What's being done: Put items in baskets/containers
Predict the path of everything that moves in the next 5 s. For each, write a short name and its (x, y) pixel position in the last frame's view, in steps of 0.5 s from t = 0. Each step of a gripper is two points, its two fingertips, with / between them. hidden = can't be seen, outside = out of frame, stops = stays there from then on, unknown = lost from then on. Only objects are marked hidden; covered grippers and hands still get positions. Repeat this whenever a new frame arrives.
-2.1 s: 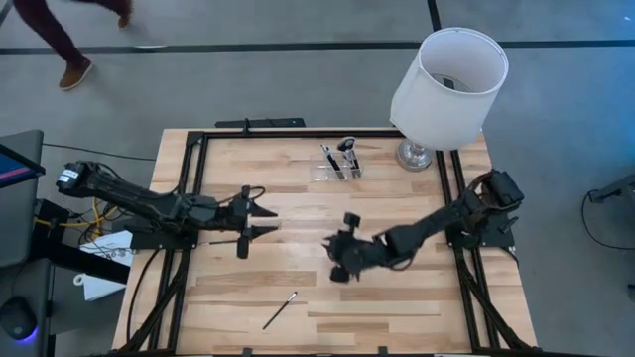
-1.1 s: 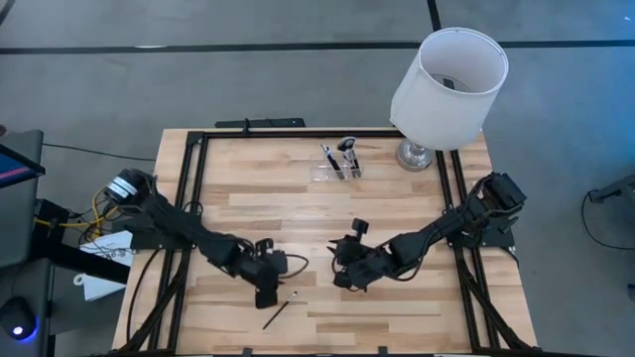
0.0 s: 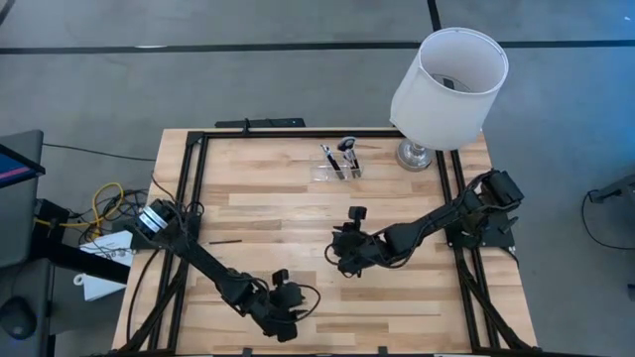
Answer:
black makeup brush with silver tip: hidden (280, 310) (280, 310) (279, 306) (276, 287) (273, 267) (272, 252) (283, 254) (291, 257) (302, 256) (310, 249)
robot's left gripper: (305, 300)/(306, 311) (293, 289)/(297, 299) (286, 291)/(291, 301) (283, 294)/(286, 303) (278, 291)/(278, 291) (280, 278)/(280, 278) (278, 244)/(278, 244) (286, 252)/(286, 252) (291, 260)/(291, 260) (303, 254)/(303, 254) (307, 249)/(307, 249)
robot's right gripper: (333, 231)/(334, 227) (335, 228)/(335, 224) (335, 228)/(336, 224) (336, 228)/(336, 224) (336, 228)/(337, 224) (336, 228)/(337, 224) (331, 231)/(331, 227) (315, 262)/(314, 258) (308, 259)/(307, 254) (344, 249)/(344, 245) (346, 227)/(346, 225)

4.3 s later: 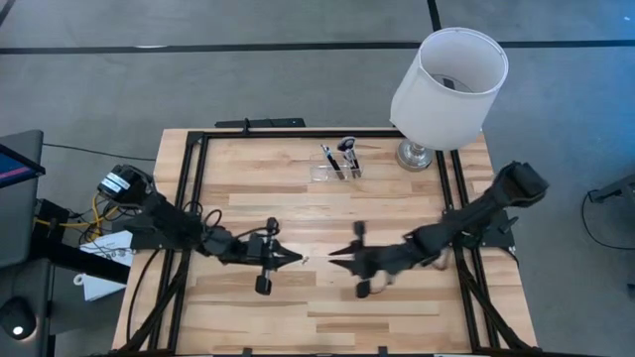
black makeup brush with silver tip: (297, 259) (310, 251) (311, 246) (312, 246) (313, 247) (313, 247) (313, 247) (317, 245) (299, 236) stops
robot's left gripper: (302, 259)/(302, 259) (304, 252)/(304, 252) (314, 236)/(314, 241) (316, 244)/(315, 254) (312, 243)/(311, 250) (319, 247)/(318, 254) (317, 249)/(317, 249) (323, 246)/(323, 246) (304, 234)/(304, 235) (300, 239)/(300, 240) (300, 240)/(300, 241)
robot's right gripper: (328, 259)/(328, 254) (348, 233)/(348, 231) (346, 225)/(346, 223) (351, 242)/(351, 239) (354, 248)/(354, 247) (354, 249)/(354, 248) (354, 249)/(354, 248) (355, 249)/(355, 249) (344, 243)/(344, 242) (321, 239)/(321, 229) (302, 252)/(302, 235)

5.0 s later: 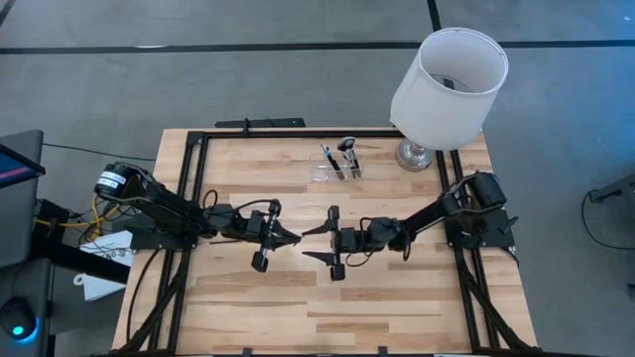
black makeup brush with silver tip: (299, 240) (299, 240) (299, 240) (299, 240) (303, 228) (318, 174) (328, 154) (330, 159) stops
robot's left gripper: (300, 240)/(300, 241) (300, 240)/(300, 241) (300, 240)/(300, 241) (301, 241)/(300, 242) (300, 235)/(298, 243) (271, 210)/(271, 220) (270, 210)/(271, 219) (270, 210)/(271, 219) (270, 211)/(271, 219) (276, 230)/(275, 238) (257, 239)/(258, 247)
robot's right gripper: (302, 252)/(302, 235) (298, 241)/(298, 226) (298, 239)/(298, 230) (297, 237)/(297, 235) (298, 229)/(298, 228) (312, 171)/(312, 170) (327, 145)/(327, 144) (330, 153)/(331, 151) (333, 155)/(336, 152) (326, 182)/(329, 176) (332, 226)/(334, 220)

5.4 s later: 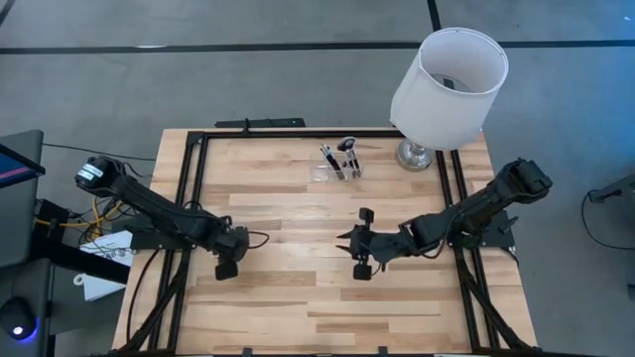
thin black makeup brush: hidden hidden hidden hidden hidden (267, 257) (278, 260) (282, 262) (282, 261) (283, 261) (293, 256)
robot's left gripper: (235, 250)/(236, 258) (214, 238)/(216, 246) (215, 237)/(218, 244) (217, 241)/(218, 243) (234, 252)/(235, 253) (263, 259)/(263, 260) (280, 264)/(280, 265) stops
robot's right gripper: (337, 245)/(338, 238) (340, 255)/(341, 248) (345, 265)/(346, 258) (347, 266)/(348, 259) (347, 263)/(348, 256) (336, 268)/(337, 261) (304, 273)/(303, 267) (293, 265)/(290, 264) (291, 267)/(287, 265) (289, 255)/(284, 253) (288, 253)/(286, 252)

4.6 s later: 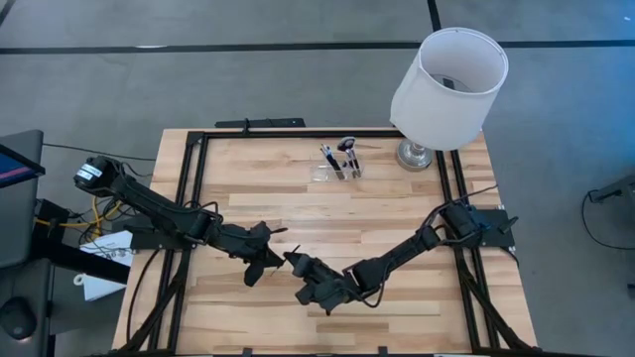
thin black makeup brush: (283, 261) (295, 255) (308, 250) (320, 244) (333, 240) (329, 242) (322, 247) (321, 246) stops
robot's left gripper: (283, 264)/(283, 264) (283, 263)/(283, 264) (283, 262)/(282, 264) (279, 246)/(277, 252) (308, 232)/(307, 238) (318, 235)/(315, 251) (317, 232)/(316, 246) (317, 236)/(316, 244) (318, 240)/(317, 241) stops
robot's right gripper: (289, 256)/(284, 253) (288, 252)/(287, 252) (291, 253)/(291, 252) (317, 243)/(317, 243) (339, 232)/(339, 232) (326, 245)/(326, 244) (319, 249)/(319, 248) (318, 248)/(318, 247) (317, 248)/(317, 243) (314, 244)/(314, 240) (307, 249)/(307, 245)

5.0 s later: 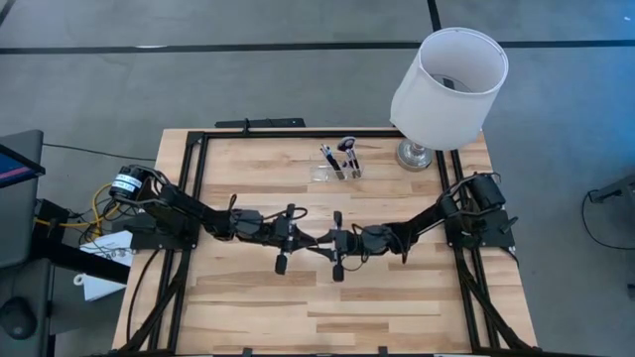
thin black makeup brush: (317, 245) (317, 248) (316, 247) (309, 238) (315, 210) (338, 174) (336, 168) (334, 162) stops
robot's left gripper: (318, 242)/(318, 243) (316, 248)/(316, 248) (316, 245)/(315, 249) (301, 232)/(301, 240) (283, 225)/(284, 231) (282, 229)/(284, 234) (291, 234)/(294, 239) (293, 235)/(295, 240) (294, 230)/(296, 235) stops
robot's right gripper: (307, 249)/(307, 245) (308, 250)/(308, 249) (308, 250)/(308, 250) (306, 243)/(306, 242) (310, 210)/(310, 209) (337, 169)/(337, 168) (324, 155)/(324, 154) (324, 154)/(325, 153) (329, 154)/(330, 152) (329, 159)/(330, 157) (330, 183)/(330, 182)

